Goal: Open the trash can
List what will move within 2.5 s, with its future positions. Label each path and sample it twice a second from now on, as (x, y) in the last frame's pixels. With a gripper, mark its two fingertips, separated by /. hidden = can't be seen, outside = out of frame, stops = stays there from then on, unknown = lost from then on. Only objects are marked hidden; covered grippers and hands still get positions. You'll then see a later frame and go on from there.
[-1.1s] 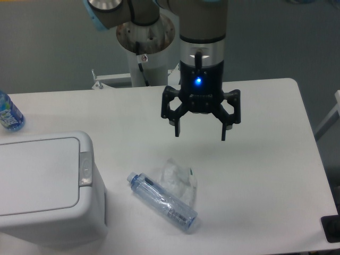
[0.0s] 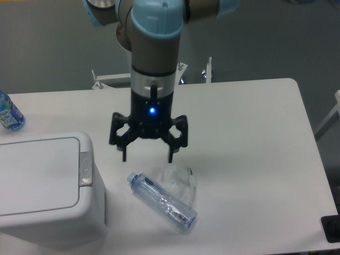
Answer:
gripper: (166, 160)/(124, 160) (146, 174)/(103, 174) (136, 176)/(93, 175) (132, 177)/(89, 176) (131, 178)/(88, 177) (146, 176)/(100, 174)

